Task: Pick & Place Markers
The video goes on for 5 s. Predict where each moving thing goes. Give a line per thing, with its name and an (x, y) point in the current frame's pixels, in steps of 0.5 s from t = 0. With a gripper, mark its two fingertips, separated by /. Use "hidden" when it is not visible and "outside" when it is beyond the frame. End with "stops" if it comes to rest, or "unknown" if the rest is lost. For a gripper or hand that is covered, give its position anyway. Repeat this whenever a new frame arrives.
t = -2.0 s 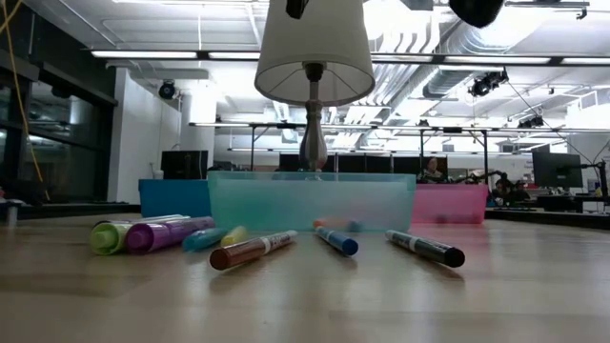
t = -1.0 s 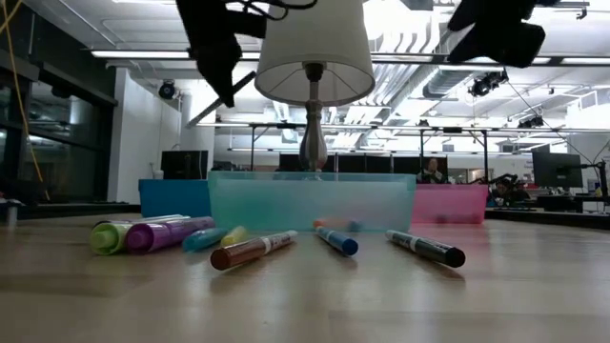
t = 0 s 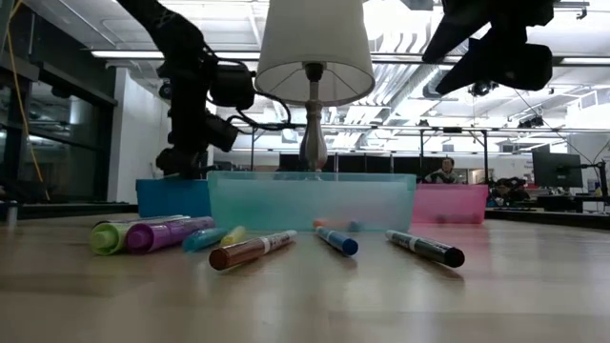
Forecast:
lavender highlighter: (141, 228) (141, 228) (141, 228) (141, 228) (141, 228) (141, 228) (127, 228) (93, 229) (35, 225) (15, 223) hidden
green highlighter: (135, 235) (135, 235) (135, 235) (135, 235) (135, 235) (135, 235) (159, 236) (217, 238) (258, 241) (239, 240) (241, 240)
purple highlighter: (169, 233) (169, 233) (169, 233) (169, 233) (169, 233) (169, 233) (195, 234) (259, 236) (314, 238) (300, 237) (284, 236)
turquoise highlighter: (205, 239) (205, 239) (205, 239) (205, 239) (205, 239) (205, 239) (227, 239) (281, 240) (340, 244) stops
yellow highlighter: (234, 237) (234, 237) (234, 237) (234, 237) (234, 237) (234, 237) (254, 238) (304, 239) (362, 244) stops
brown marker: (252, 250) (252, 250) (252, 250) (252, 250) (252, 250) (251, 250) (262, 250) (291, 251) (473, 257) (545, 251) (567, 245)
blue marker: (337, 241) (337, 241) (337, 241) (337, 241) (337, 241) (337, 241) (340, 241) (345, 241) (462, 244) (529, 242) (556, 238)
black marker: (426, 248) (426, 248) (426, 248) (426, 248) (426, 248) (426, 248) (426, 248) (426, 248) (469, 248) (538, 244) (563, 240)
robot's left gripper: (192, 179)/(191, 181) (201, 181)/(198, 186) (191, 169)/(189, 175) (175, 148)/(173, 153) (149, 125)/(152, 127) (150, 129)/(170, 123) (143, 196)/(164, 194) (145, 230)/(168, 230) (125, 221)/(147, 223) (26, 149)/(47, 156) outside
robot's right gripper: (425, 64)/(437, 90) (420, 60)/(434, 87) (421, 61)/(433, 87) (435, 68)/(445, 93) (487, 103)/(496, 124) stops

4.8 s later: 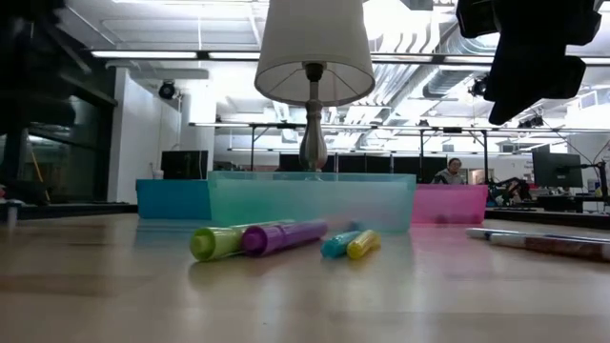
brown marker: (562, 247) (574, 243) (586, 239) (599, 235) stops
blue marker: (550, 239) (564, 237) (579, 235) (593, 232) stops
black marker: (558, 241) (572, 239) (586, 236) (600, 233) stops
robot's left gripper: outside outside outside outside (47, 207)/(52, 202) (208, 13)/outside outside outside outside outside outside
robot's right gripper: (489, 100)/(494, 121) (489, 101)/(493, 121) (482, 100)/(488, 120) (539, 111)/(542, 125) (533, 55)/(536, 75) outside outside outside outside outside outside

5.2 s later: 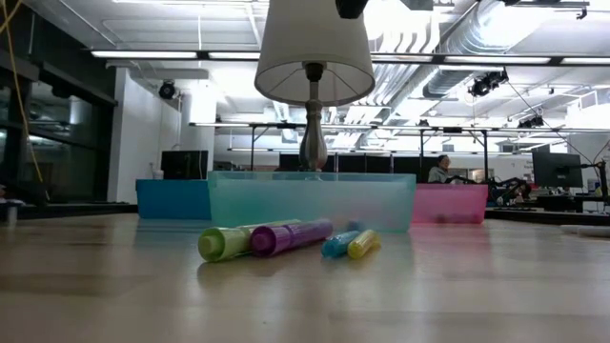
lavender highlighter: hidden hidden (313, 42) (343, 75) (393, 131) (434, 176) (436, 181) (433, 181) (427, 176) (424, 181) hidden
robot's left gripper: outside outside outside outside outside outside outside (227, 5)/outside stops
robot's right gripper: outside outside outside (354, 75)/(356, 81) (409, 136)/(410, 134) (419, 176)/(419, 173) (423, 183)/(422, 180) (424, 184)/(419, 181) (430, 185)/(423, 183) (432, 190)/(416, 185) (432, 178)/(418, 167)

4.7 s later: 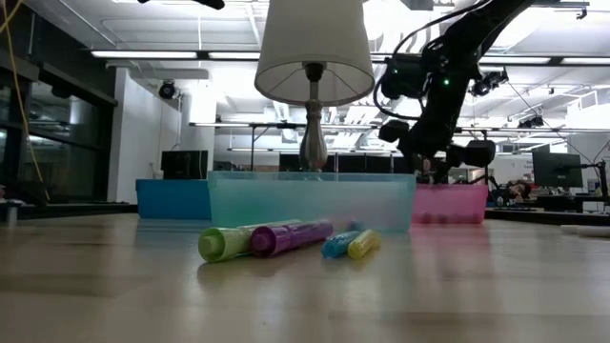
robot's left gripper: (226, 5)/outside (225, 5)/outside (225, 4)/outside (225, 3)/outside (225, 1)/outside (214, 11)/outside (205, 16)/outside stops
robot's right gripper: (432, 190)/(412, 183) (440, 167)/(429, 154) (488, 173)/(480, 160) (547, 157)/(548, 150) (576, 140)/(590, 140) outside outside outside outside outside outside

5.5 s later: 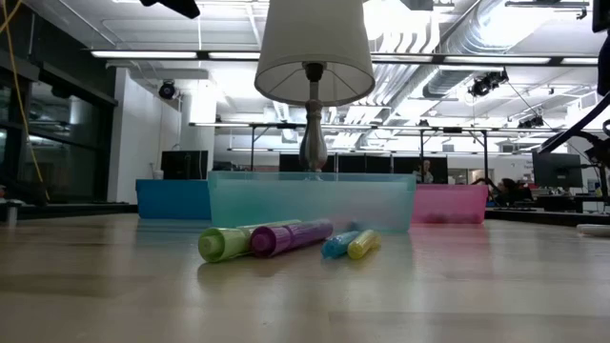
brown marker: (602, 232) (608, 232) (596, 238) (584, 236) (569, 233) (556, 232) (544, 230) (530, 228) (517, 226) (505, 224) (497, 222)
blue marker: (601, 230) (602, 229) (602, 229) (601, 229) (600, 229) (600, 229) (600, 229) (600, 231) (584, 231) (564, 231) (563, 231)
black marker: (604, 232) hidden hidden hidden hidden hidden hidden hidden hidden (600, 198) (543, 111)
robot's left gripper: (199, 13)/outside (198, 13)/outside (198, 13)/outside (199, 13)/outside (199, 12)/outside (199, 13)/outside (199, 12)/outside (199, 12)/outside (200, 12)/outside (208, 8)/outside outside
robot's right gripper: outside outside outside outside outside outside outside outside outside outside (587, 121)/(590, 123)

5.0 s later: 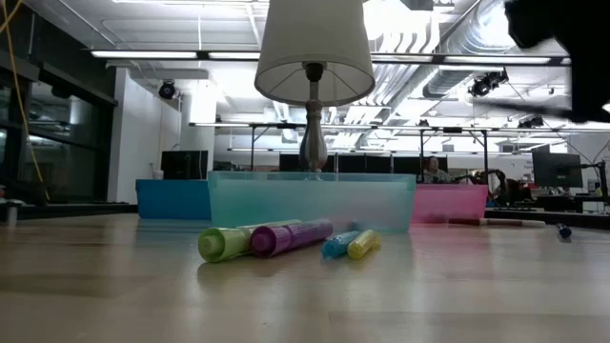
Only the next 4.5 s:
blue marker: (563, 231) (576, 231) (568, 231) (572, 231) stops
black marker: (543, 111) hidden hidden hidden hidden hidden hidden hidden hidden (301, 23)
robot's left gripper: outside outside outside outside outside outside outside outside outside (318, 17)/(320, 14)
robot's right gripper: (587, 121)/(590, 123) outside outside outside outside outside outside outside outside outside

